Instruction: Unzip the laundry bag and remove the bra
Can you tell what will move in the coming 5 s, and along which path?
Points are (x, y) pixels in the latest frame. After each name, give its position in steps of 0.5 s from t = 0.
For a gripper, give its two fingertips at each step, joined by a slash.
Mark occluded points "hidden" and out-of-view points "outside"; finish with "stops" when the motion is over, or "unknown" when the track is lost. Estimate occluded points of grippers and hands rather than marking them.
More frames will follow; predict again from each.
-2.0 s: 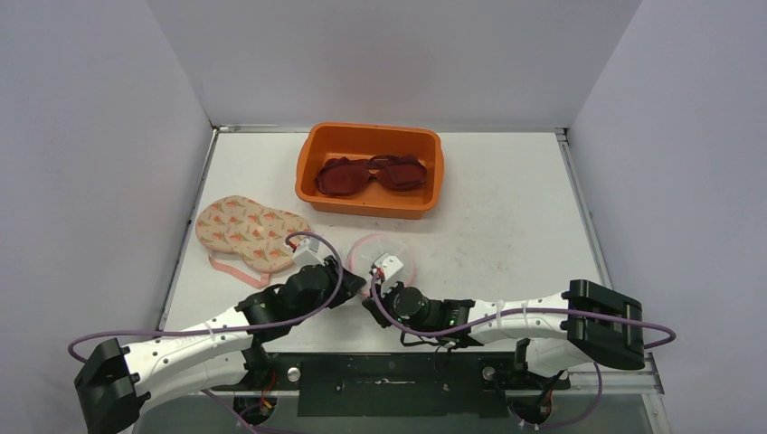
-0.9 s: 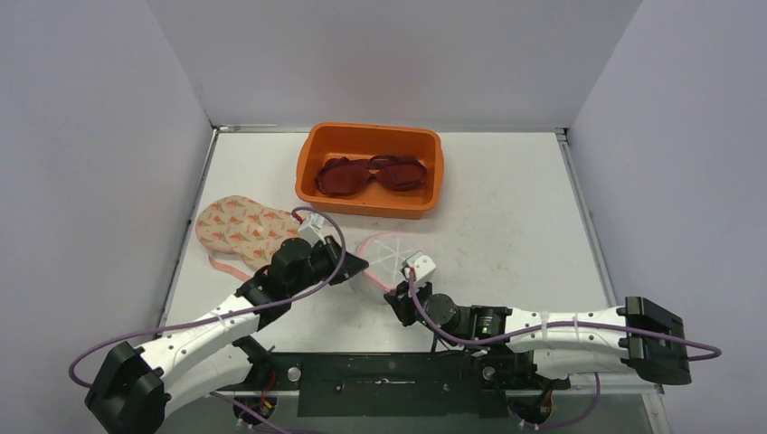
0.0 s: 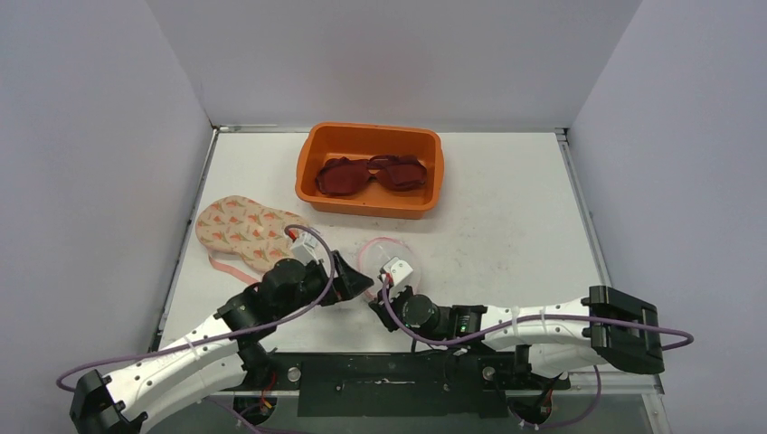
white mesh laundry bag with pink trim: (389, 270) (386, 272) (380, 271) (378, 271) (383, 268) (381, 267) (374, 268) (369, 269) (366, 271) (378, 271) (374, 282)
robot's left gripper: (348, 285)/(372, 280) (359, 285)/(368, 282) (364, 283)/(366, 283) (363, 279)/(364, 279) (374, 258)/(375, 257) (343, 272)/(365, 265) (351, 293)/(367, 286) (362, 285)/(365, 284) (362, 282)/(364, 281) (371, 270)/(372, 270) (386, 266)/(387, 266)
robot's right gripper: (370, 303)/(373, 301) (364, 306)/(367, 303) (369, 302)/(371, 300) (389, 299)/(392, 297) (388, 299)/(391, 296) (379, 303)/(382, 300) (368, 305)/(371, 303) (364, 307)/(367, 304) (382, 297)/(385, 295) (394, 290)/(397, 287) (388, 295)/(390, 293)

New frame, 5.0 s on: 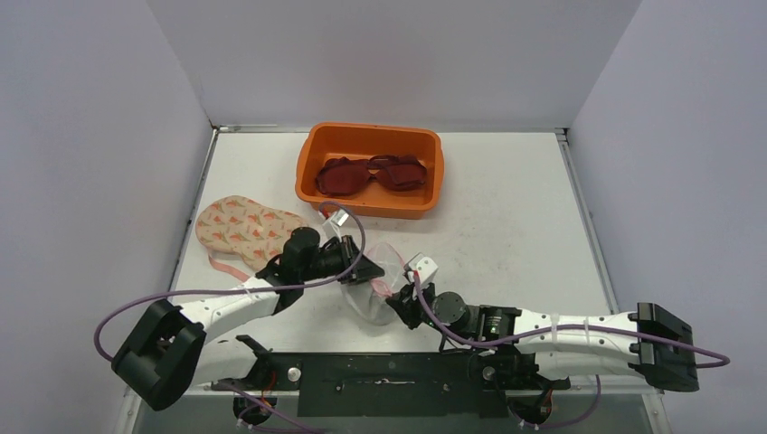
white mesh laundry bag with pink trim: (374, 283) (369, 281) (367, 281) (369, 281) (370, 280) (369, 280) (369, 282) (368, 282) (367, 279) (366, 277) (362, 271)
robot's left gripper: (382, 271)/(384, 270) (343, 286)/(365, 280) (354, 294)/(373, 285) (361, 283)/(362, 283) (362, 282)/(363, 281) (353, 282)/(363, 275) (356, 294)/(377, 282) (367, 286)/(369, 285) (368, 285)/(369, 284) (364, 285)/(366, 284) (360, 284)/(360, 283)
robot's right gripper: (387, 299)/(390, 296) (375, 302)/(378, 299) (369, 301)/(372, 298) (370, 304)/(373, 301) (380, 298)/(383, 296) (388, 295)/(391, 293) (378, 301)/(381, 299) (372, 300)/(374, 297) (376, 298)/(379, 295) (376, 300)/(386, 293) (382, 283)/(406, 279)

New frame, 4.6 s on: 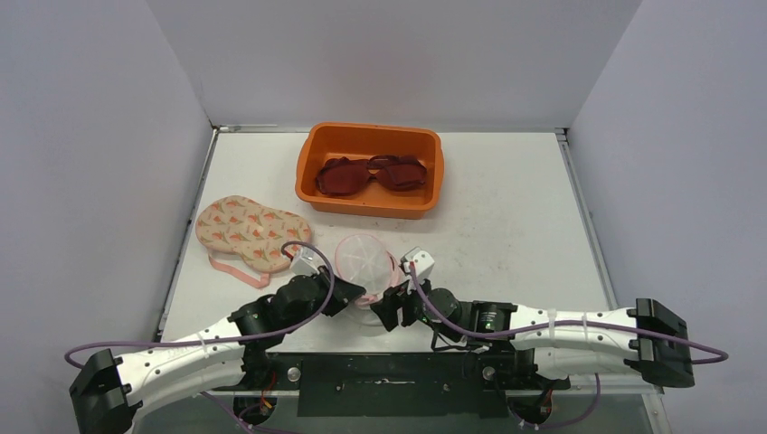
white mesh laundry bag with pink trim: (366, 277) (360, 269) (356, 263) (357, 264) (355, 263) (352, 263) (351, 276) (350, 290) (349, 305) (363, 306) (372, 304)
robot's left gripper: (362, 289)/(363, 288) (358, 281)/(359, 280) (359, 263)/(359, 262) (363, 264)/(363, 264) (357, 261)/(358, 261) (358, 263)/(359, 263) (348, 269)/(358, 268) (288, 262)/(305, 252) (278, 270)/(302, 260) (308, 290)/(333, 286) (326, 304)/(345, 303)
robot's right gripper: (372, 305)/(393, 288) (385, 280)/(407, 281) (366, 265)/(383, 268) (364, 262)/(377, 275) (369, 265)/(380, 283) (363, 263)/(369, 274) (366, 259)/(368, 260) (334, 257)/(337, 255) (371, 290)/(374, 287) (390, 291)/(393, 288) (401, 297)/(414, 288)

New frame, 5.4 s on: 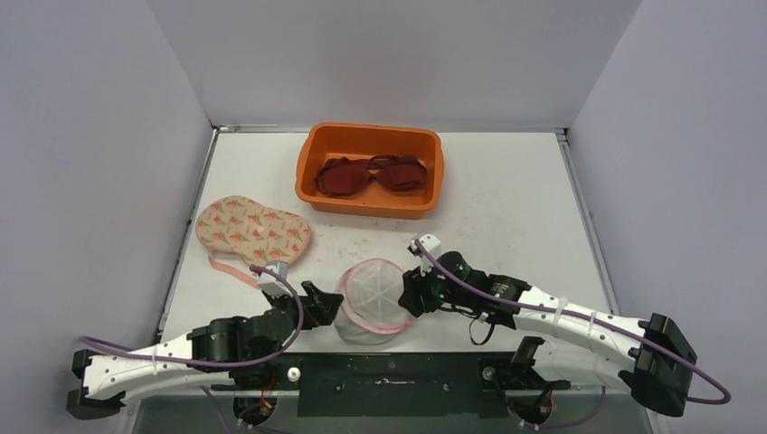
white mesh laundry bag with pink trim: (373, 301) (373, 303) (372, 303) (365, 295) (364, 282) (387, 287) (401, 300) (399, 300) (390, 292) (383, 281) (382, 286)
robot's left gripper: (313, 297)/(341, 295) (308, 262)/(344, 268) (332, 265)/(353, 273) (341, 269)/(343, 270) (335, 232)/(337, 233) (367, 271)/(368, 271) (381, 269)/(383, 269) (387, 271)/(388, 272) (366, 260)/(367, 260) (339, 250)/(340, 250) (338, 267)/(340, 267)
robot's right gripper: (400, 302)/(413, 291) (398, 306)/(412, 295) (398, 306)/(411, 294) (397, 304)/(414, 290) (412, 264)/(441, 252) (409, 262)/(433, 265) (397, 272)/(425, 274) (397, 274)/(420, 276) (422, 272)/(426, 272) (429, 259)/(454, 253) (404, 279)/(434, 271)

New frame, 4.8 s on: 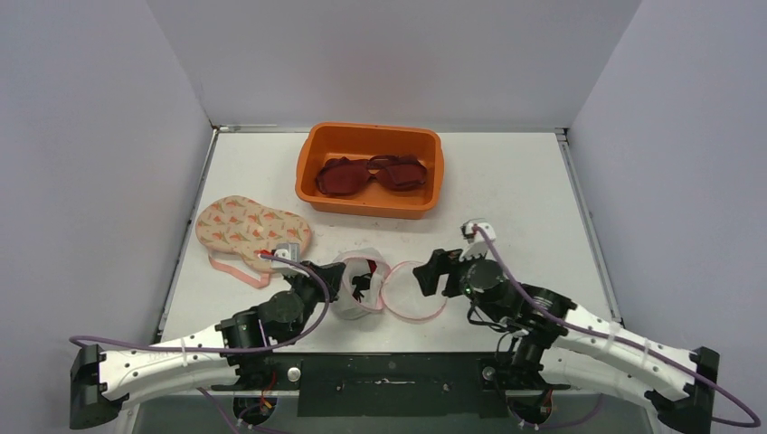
white mesh laundry bag with pink trim: (387, 287) (373, 285) (369, 284) (379, 282) (388, 279) (393, 280) (395, 273) (395, 271) (395, 271) (395, 271) (393, 284)
white bra with black straps: (360, 285) (353, 287) (354, 288) (367, 287) (380, 286) (381, 284) (375, 286) (373, 287) (375, 287) (377, 287) (385, 289)
robot's left gripper: (341, 262)/(343, 262) (323, 279)/(324, 278) (320, 284)/(322, 284) (326, 284)/(328, 283) (344, 283)/(346, 283) (350, 277)/(352, 277) (336, 278)/(338, 278) (336, 280)/(338, 280) (335, 282)/(337, 282) (335, 281)/(337, 281) (341, 280)/(343, 280)
robot's right gripper: (414, 271)/(445, 264) (379, 289)/(408, 278) (366, 282)/(384, 275) (406, 275)/(410, 274) (416, 281)/(435, 277) (375, 275)/(399, 262) (348, 288)/(372, 273) (347, 279)/(373, 268) (346, 280)/(371, 269) (363, 275)/(368, 273) (382, 281)/(387, 279)

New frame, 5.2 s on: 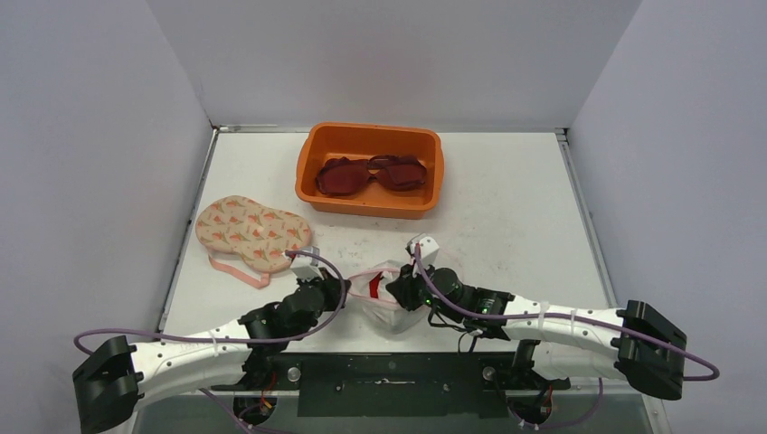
white mesh laundry bag with pink trim: (391, 295) (392, 293) (397, 291) (403, 290) (409, 289) (402, 286) (392, 283) (387, 279) (387, 279) (391, 278) (394, 277)
white bra with black straps: (389, 291) (389, 287) (391, 289) (392, 292) (393, 295) (396, 280) (400, 263) (403, 258) (404, 254) (418, 215) (439, 165)
robot's left gripper: (347, 280)/(349, 280) (352, 277)/(354, 277) (354, 280)/(355, 280) (355, 279)/(356, 279) (362, 266)/(363, 266) (361, 269)/(362, 269) (362, 255)/(364, 256) (353, 259)/(355, 259) (330, 264)/(342, 262) (308, 269)/(336, 260) (292, 272)/(319, 260)
robot's right gripper: (388, 285)/(392, 283) (377, 288)/(401, 275) (367, 288)/(395, 276) (383, 282)/(388, 280) (381, 298)/(384, 294) (389, 286)/(393, 282) (397, 265)/(402, 262) (394, 257)/(399, 253) (393, 251)/(398, 247) (415, 190)/(421, 187) (419, 143)/(425, 142)

